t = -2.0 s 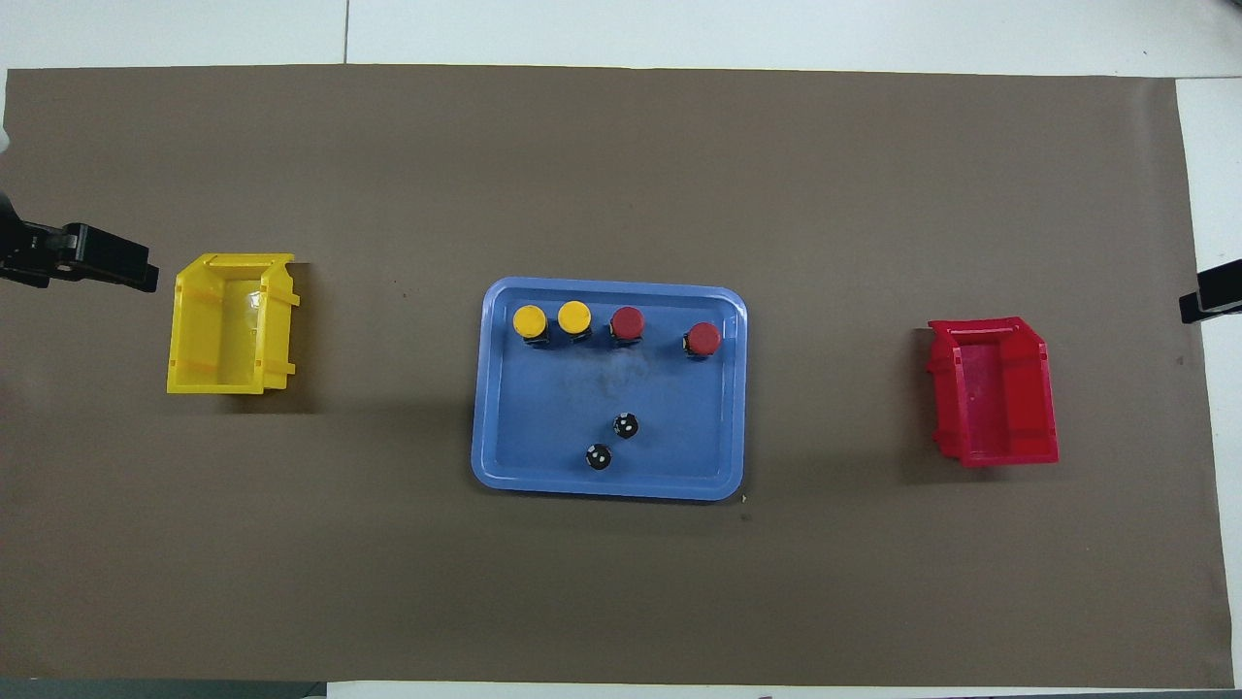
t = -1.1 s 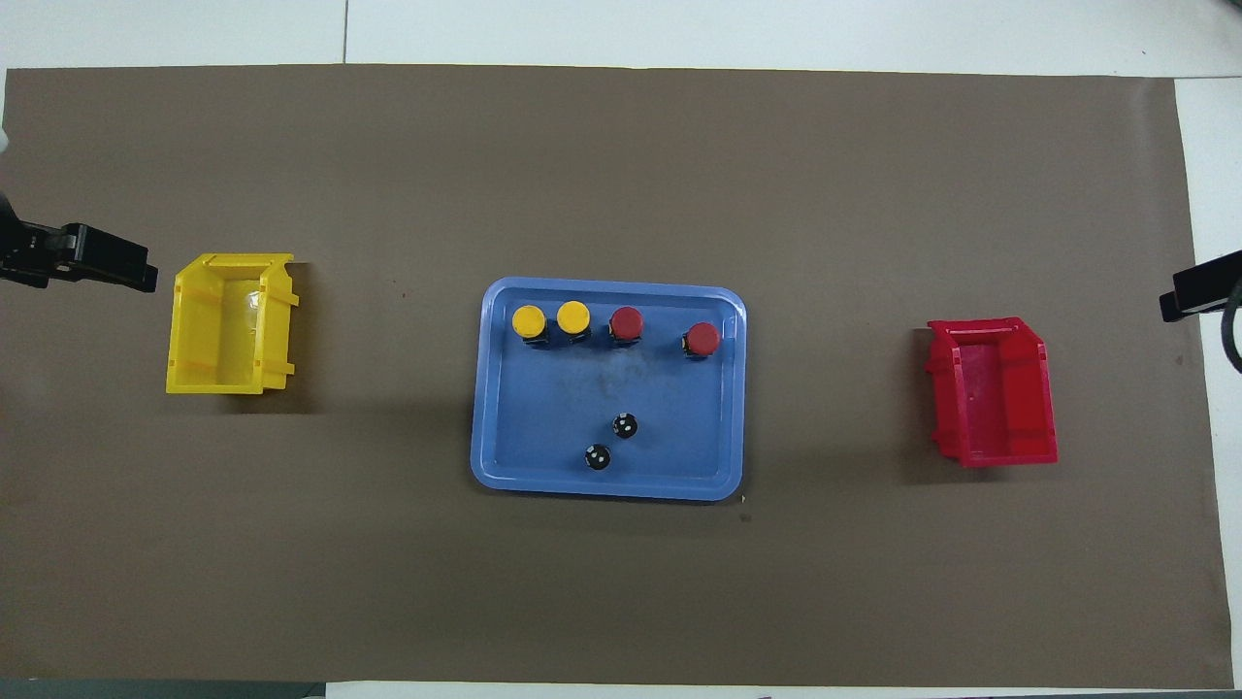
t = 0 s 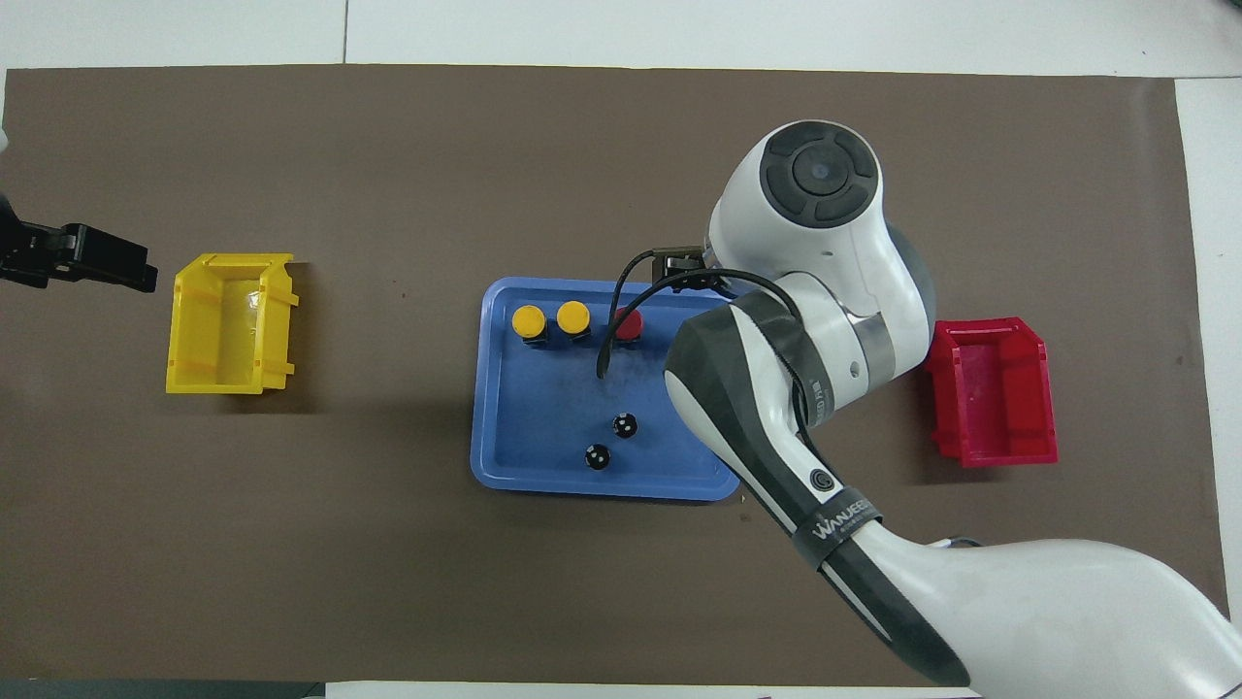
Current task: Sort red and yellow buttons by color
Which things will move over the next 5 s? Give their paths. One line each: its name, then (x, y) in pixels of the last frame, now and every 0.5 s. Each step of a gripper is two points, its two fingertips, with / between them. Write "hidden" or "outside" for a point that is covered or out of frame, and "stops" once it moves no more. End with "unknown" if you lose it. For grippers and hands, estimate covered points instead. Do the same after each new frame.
red button: hidden (701, 340) hidden hidden hidden (930, 330) (1012, 378) (1008, 399) (996, 411) stops
yellow button: (530, 322) (530, 322) (530, 322) (530, 322) (530, 322) (530, 322) hidden (530, 322) (530, 322) (491, 308) (303, 278)
robot's left gripper: (142, 278)/(40, 275) (142, 278)/(40, 275) (141, 273)/(39, 273) (220, 243)/(119, 246) (441, 238)/(357, 248) (524, 292)/(463, 298) (549, 324)/(492, 328) (547, 313)/(494, 318) (547, 315)/(495, 320) (522, 301)/(490, 304) (324, 260)/(285, 260)
robot's right gripper: (759, 278)/(680, 277) (736, 320)/(662, 321) (731, 333)/(670, 333) (722, 334)/(678, 336) (721, 323)/(690, 323) (897, 302)/(859, 304) (1065, 372)/(1030, 375) (1042, 386)/(1010, 389) (1018, 401)/(987, 403) (1010, 410)/(979, 412) (1013, 409)/(975, 411)

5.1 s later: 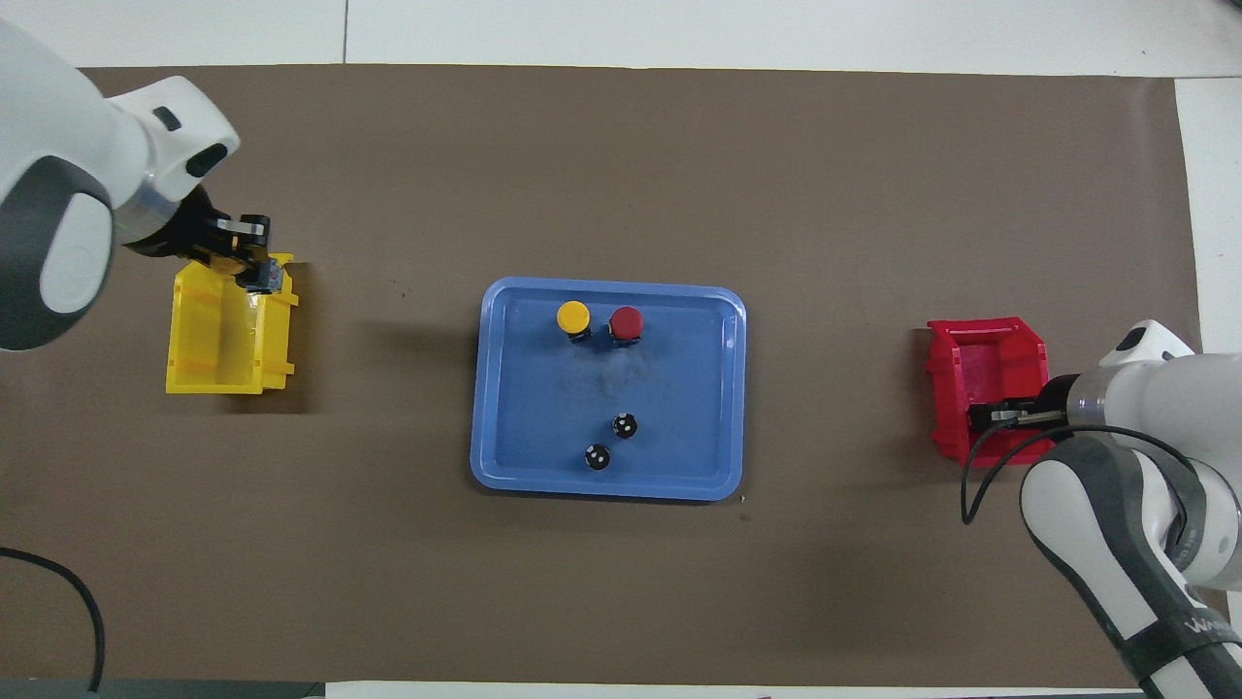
red button: (625, 324) (625, 324) (625, 324) (625, 324) hidden hidden hidden hidden hidden (792, 297) (991, 331)
yellow button: (245, 270) (169, 295) (212, 344) (227, 344) (227, 344) (227, 344) (227, 344) (227, 344) (227, 344) (227, 344) hidden
robot's left gripper: (264, 257)/(225, 256) (176, 279)/(139, 277) (215, 330)/(182, 328) (240, 336)/(206, 334) (236, 326)/(192, 323) (193, 300)/(110, 295) (147, 284)/(46, 276) (184, 288)/(85, 276) (212, 257)/(114, 251) (458, 254)/(376, 259) (581, 289)/(506, 296)
robot's right gripper: (1015, 408)/(974, 411) (1041, 378)/(987, 384) (966, 300)/(884, 309) (750, 260)/(668, 259) (657, 284)/(582, 283) (665, 299)/(599, 298) (655, 311)/(595, 309) (657, 320)/(600, 319) (647, 322)/(616, 321) (827, 278)/(791, 280) (1059, 323)/(1025, 329)

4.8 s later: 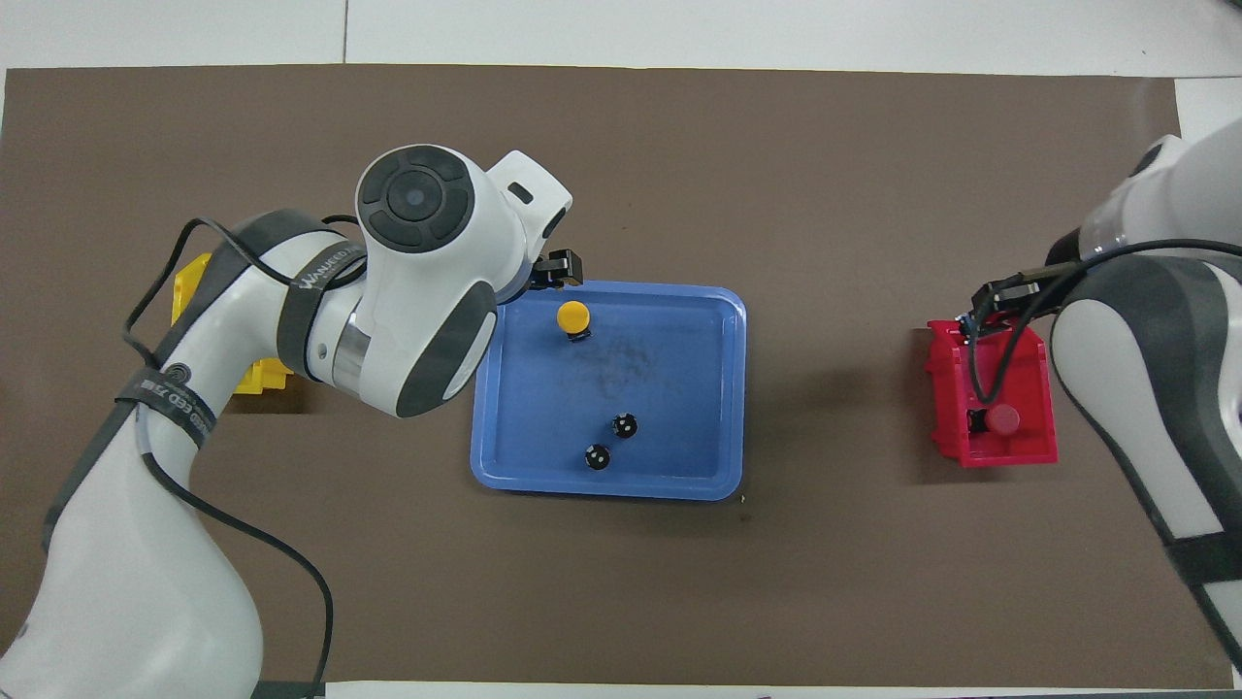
red button: (986, 322) (1002, 352) (996, 363) stops
yellow button: (574, 318) (574, 318) (574, 318) hidden hidden (395, 266) (232, 229) (201, 240) (199, 262) (217, 281) (227, 287)
robot's left gripper: (554, 277)/(478, 284) (593, 295)/(521, 301) (604, 308)/(534, 314) (589, 315)/(558, 318) (579, 307)/(548, 311) (404, 255)/(366, 260) (199, 206)/(161, 210) (209, 236)/(173, 238) (205, 256)/(171, 258) (221, 272)/(188, 275) (237, 282)/(205, 284)
robot's right gripper: (1021, 309)/(985, 314) (1051, 341)/(1018, 348) (1024, 354)/(993, 361) (1007, 358)/(977, 365) (1007, 361)/(967, 370) (1061, 325)/(990, 341) (1163, 293)/(1067, 302) outside/(1174, 293) outside/(1181, 290) outside/(1179, 298) outside/(1181, 300)

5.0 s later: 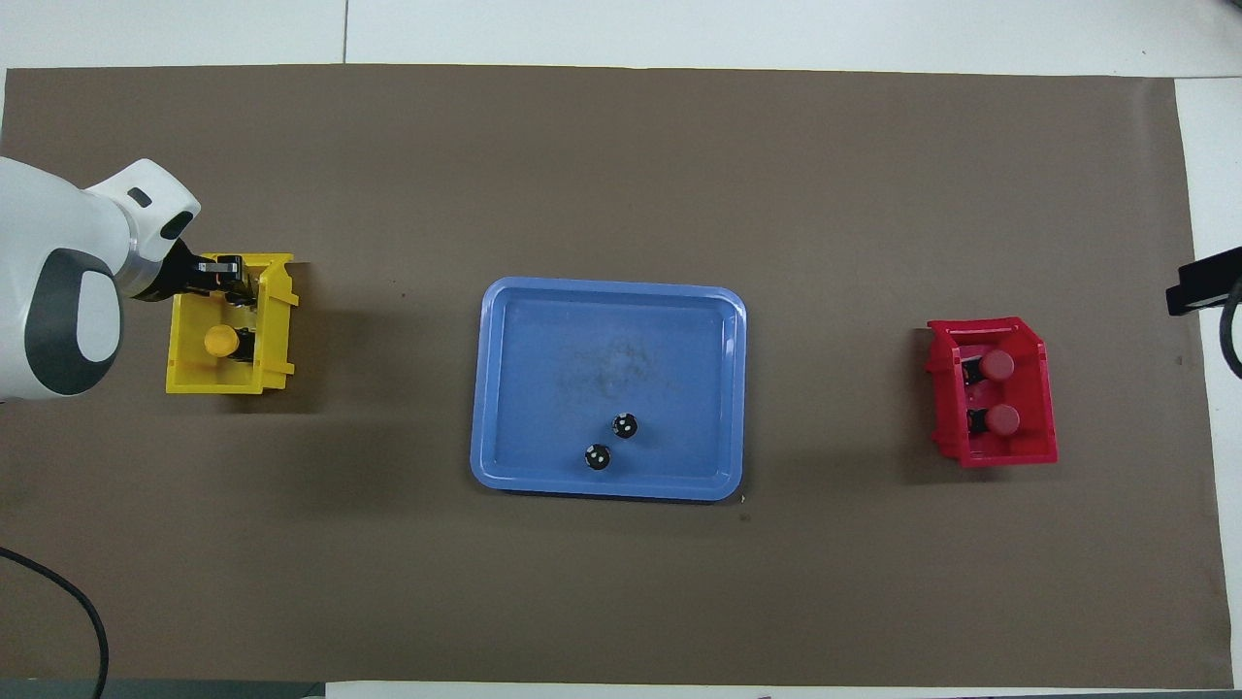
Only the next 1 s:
robot's left gripper: (236, 282)/(205, 284) (238, 279)/(199, 281) (243, 266)/(177, 270)

